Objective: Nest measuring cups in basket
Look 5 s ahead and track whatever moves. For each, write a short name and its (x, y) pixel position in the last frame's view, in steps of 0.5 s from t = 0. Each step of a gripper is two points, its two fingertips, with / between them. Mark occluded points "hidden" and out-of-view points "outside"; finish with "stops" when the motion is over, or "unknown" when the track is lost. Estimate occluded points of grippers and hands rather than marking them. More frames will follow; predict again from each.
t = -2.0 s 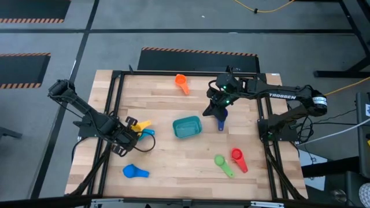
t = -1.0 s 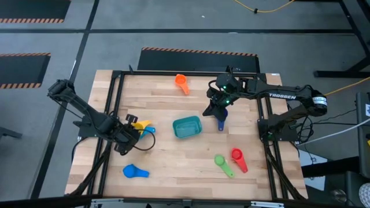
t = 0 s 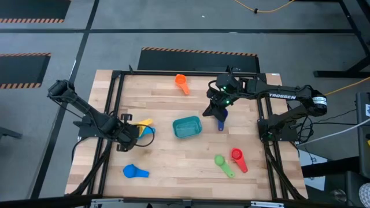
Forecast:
robot's left gripper: (132, 132)/(132, 135) (141, 126)/(142, 129) (143, 110)/(144, 112) (143, 109)/(144, 111) (143, 107)/(144, 110) (144, 109)/(145, 111) (144, 114)/(144, 115) (147, 116)/(148, 116) (148, 119)/(148, 119) (149, 122)/(149, 123) (156, 114)/(156, 115)
robot's right gripper: (203, 116)/(203, 115) (203, 114)/(203, 114) (195, 121)/(195, 120) (177, 142)/(177, 141) (158, 148)/(158, 147) (151, 145)/(151, 144) (152, 138)/(152, 137) (153, 137)/(152, 136) (153, 133)/(153, 132) (154, 128)/(154, 128) (158, 134)/(158, 134)

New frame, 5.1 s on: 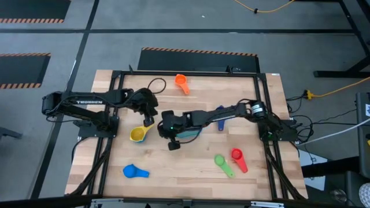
dark blue measuring cup: (221, 117) (221, 117) (221, 117) (221, 117) (221, 117) (221, 117) (220, 116) (218, 115) (216, 114) (211, 115) (205, 121)
robot's left gripper: (158, 113)/(158, 114) (163, 111)/(163, 112) (163, 111)/(163, 112) (163, 111)/(163, 112) (163, 111)/(163, 112) (163, 111)/(163, 112) (163, 111)/(163, 112) (163, 111)/(163, 112) (163, 111)/(163, 112) (163, 110)/(164, 114) (173, 119)/(172, 125)
robot's right gripper: (161, 135)/(161, 134) (163, 135)/(162, 130) (187, 130)/(186, 122) (218, 111)/(221, 104) (226, 109)/(231, 104) (225, 113)/(230, 109) (225, 115)/(230, 111) (227, 115)/(229, 114) (222, 111)/(222, 111) (206, 104)/(206, 103) (203, 113)/(203, 113)

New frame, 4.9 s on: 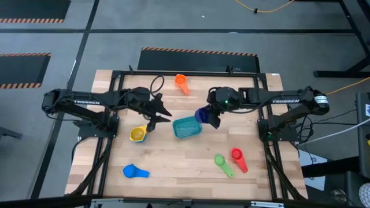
dark blue measuring cup: (206, 117) (202, 134) (194, 143) stops
robot's left gripper: (172, 117)/(171, 121) (179, 130)/(177, 135) (184, 133)/(182, 138) (185, 133)/(183, 139) (185, 136)/(184, 141) (185, 138)/(184, 141) stops
robot's right gripper: (203, 110)/(203, 110) (198, 129)/(198, 129) (189, 139)/(189, 139) stops

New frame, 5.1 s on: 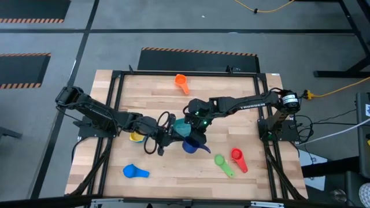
dark blue measuring cup: (195, 145) (194, 144) (195, 144) (189, 139) (183, 135) (176, 130) (163, 128) (150, 127) (142, 125) (143, 124) (146, 126)
robot's left gripper: (185, 139)/(185, 139) (186, 137)/(185, 137) (185, 137)/(185, 137) (185, 138)/(185, 138) (185, 137)/(185, 137) (164, 125)/(164, 125) (147, 119)/(147, 119) (136, 123)/(136, 123) (135, 123)/(135, 123) (138, 120)/(138, 120) (139, 123)/(139, 123)
robot's right gripper: (188, 140)/(188, 140) (187, 140)/(187, 139) (188, 141)/(188, 139) (193, 140)/(192, 138) (206, 137)/(205, 135) (209, 126)/(208, 124) (202, 127)/(202, 125) (198, 129)/(198, 127) (197, 131)/(197, 129) (192, 130)/(192, 128) (175, 123)/(174, 120)

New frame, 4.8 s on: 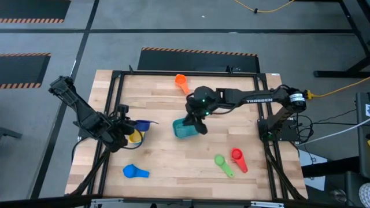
dark blue measuring cup: (145, 125) (146, 127) (147, 127) (148, 127) (148, 127) (149, 127) (150, 127) (151, 129) (151, 131) stops
robot's left gripper: (137, 122)/(137, 122) (140, 123)/(140, 123) (140, 124)/(140, 124) (140, 124)/(140, 124) (140, 123)/(140, 123) (141, 123)/(141, 123) (142, 124)/(142, 124) (140, 126)/(140, 129) (127, 136)/(128, 137) (122, 139)/(122, 140) (125, 136)/(125, 136)
robot's right gripper: (183, 126)/(183, 124) (166, 124)/(166, 121) (160, 121)/(160, 119) (157, 125)/(157, 122) (157, 125)/(157, 122) (157, 124)/(157, 121) (158, 124)/(158, 122) (158, 123)/(158, 123) (157, 124)/(157, 124) (157, 126)/(157, 125) (157, 128)/(157, 128)

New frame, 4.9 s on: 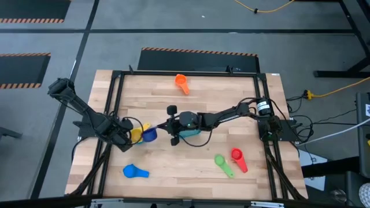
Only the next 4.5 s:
yellow measuring cup: (139, 133) (144, 133) (149, 133) (152, 133) stops
light blue measuring cup: (139, 135) hidden hidden (153, 135) stops
robot's left gripper: (124, 136)/(124, 136) (129, 135)/(129, 135) (140, 136)/(140, 136) (142, 136)/(142, 136) (141, 133)/(141, 133) (141, 131)/(141, 131) (141, 131)/(141, 131) (142, 131)/(142, 131) stops
robot's right gripper: (157, 127)/(157, 127) (159, 135)/(159, 135) (159, 130)/(159, 130) (161, 125)/(161, 125) (159, 124)/(159, 124) (157, 124)/(157, 123) (157, 124)/(157, 123) (158, 124)/(157, 122) (158, 123)/(157, 121) (160, 120)/(159, 118)

